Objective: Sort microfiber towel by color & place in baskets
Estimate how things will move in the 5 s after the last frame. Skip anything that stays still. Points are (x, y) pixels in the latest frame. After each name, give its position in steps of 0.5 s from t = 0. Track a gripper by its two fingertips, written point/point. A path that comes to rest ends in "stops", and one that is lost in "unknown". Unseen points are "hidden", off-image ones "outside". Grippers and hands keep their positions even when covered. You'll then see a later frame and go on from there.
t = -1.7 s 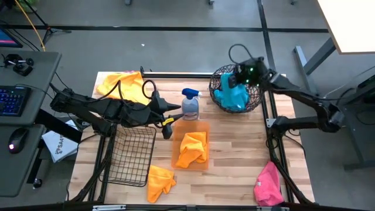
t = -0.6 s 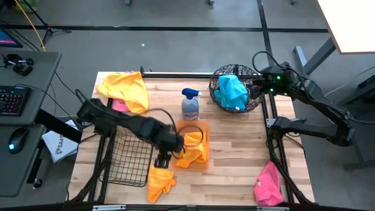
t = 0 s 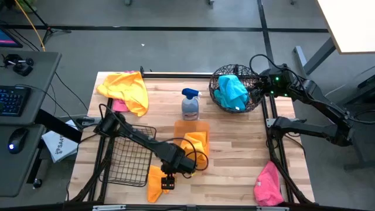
orange microfiber towel: (159, 182) (159, 182) (159, 182) (172, 162) (198, 123) (195, 144) (195, 134) (194, 141) (193, 144) stops
robot's left gripper: (167, 171)/(166, 182) (167, 168)/(168, 180) (167, 170)/(167, 179) (162, 178)/(162, 178) (190, 118)/(190, 118) (199, 129)/(199, 129) (194, 135)/(194, 135) (191, 142)/(191, 142) (203, 144)/(203, 144) (186, 148)/(186, 148) (188, 143)/(188, 145)

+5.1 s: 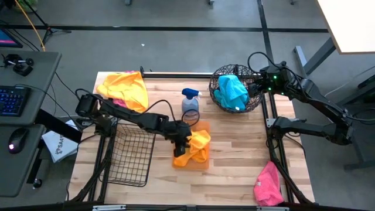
yellow-orange microfiber towel: (126, 90) (126, 90) (126, 90) (126, 90) (126, 89) (129, 83) (150, 82) (186, 121) (198, 140) (195, 143) (194, 144)
robot's left gripper: (188, 143)/(189, 147) (171, 121)/(172, 131) (133, 108)/(140, 113) (132, 98)/(137, 105) (131, 99)/(133, 103) (134, 80)/(134, 81) (141, 69)/(141, 69) (187, 113)/(187, 113) (192, 125)/(192, 125) (196, 139)/(196, 139) (186, 142)/(186, 142)

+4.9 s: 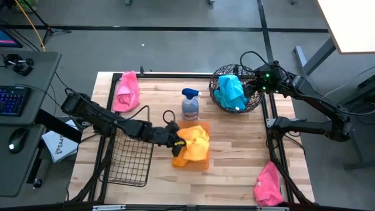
pink microfiber towel: (268, 186) (268, 186) (268, 186) (268, 186) (268, 186) (268, 186) (268, 186) (268, 186) (263, 183) (242, 168) (182, 128)
robot's left gripper: (188, 143)/(188, 143) (190, 144)/(190, 144) (192, 146)/(192, 147) (189, 136)/(189, 144) (184, 127)/(185, 136) (180, 118)/(182, 127) (173, 106)/(176, 113) (174, 106)/(176, 114) (172, 99)/(174, 107) (146, 72)/(146, 81) (147, 71)/(147, 80)
robot's right gripper: (242, 86)/(248, 83) (241, 84)/(247, 82) (241, 84)/(248, 82) (241, 85)/(247, 82) (240, 86)/(246, 84) (239, 123)/(242, 120) (253, 168)/(258, 165) (262, 186)/(268, 181) (263, 186)/(266, 181) (243, 161)/(243, 161) (190, 128)/(190, 128)

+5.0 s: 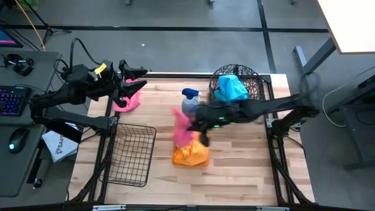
pink microfiber towel: (182, 128) (166, 136) (149, 144) (139, 149) stops
pink microfiber towel: (127, 93) (127, 93) (127, 93) (127, 93) (127, 93) (127, 93) (127, 93) (127, 93) (131, 93) (146, 90) (151, 102)
robot's left gripper: (147, 71)/(147, 80) (149, 71)/(148, 80) (149, 71)/(148, 80) (149, 71)/(148, 80) (150, 74)/(151, 82) (146, 81)/(153, 86) (126, 95)/(134, 96) (125, 94)/(132, 92) (131, 99)/(137, 98) (150, 97)/(150, 97) (150, 92)/(150, 92)
robot's right gripper: (190, 128)/(190, 128) (144, 138)/(144, 138) (141, 145)/(141, 142) (154, 144)/(153, 132) (205, 138)/(204, 127) (226, 139)/(231, 133) (225, 135)/(230, 130) (225, 135)/(230, 129) (225, 134)/(230, 129) (225, 134)/(229, 129) (224, 128)/(229, 123)

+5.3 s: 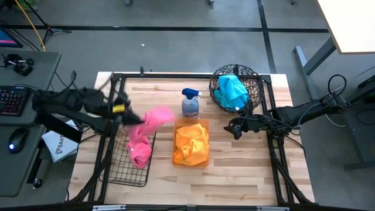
pink microfiber towel: (149, 123) (132, 145) (130, 145) (136, 149) stops
robot's left gripper: (146, 119)/(146, 119) (126, 148)/(126, 148) (118, 147)/(118, 147) (140, 145)/(140, 146) (134, 144)/(137, 151) (165, 116)/(167, 125) (154, 97)/(154, 98) (152, 105)/(152, 105) (151, 111)/(151, 111) (148, 108)/(148, 108) (148, 109)/(148, 109)
robot's right gripper: (224, 128)/(229, 122) (224, 128)/(229, 122) (224, 127)/(230, 122) (224, 128)/(230, 122) (224, 129)/(229, 123) (221, 128)/(225, 123) (223, 118)/(225, 115) (228, 117)/(228, 117) (237, 121)/(237, 121) (236, 131)/(236, 131) (237, 118)/(237, 118)

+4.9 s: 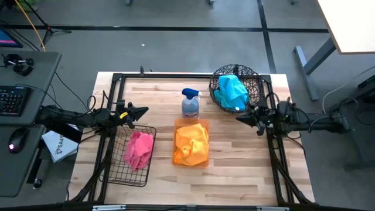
robot's left gripper: (148, 109)/(148, 109) (148, 109)/(148, 109) (148, 109)/(148, 109) (148, 109)/(148, 109) (144, 107)/(144, 107) (145, 108)/(145, 108) (147, 119)/(147, 119) (147, 127)/(147, 127) stops

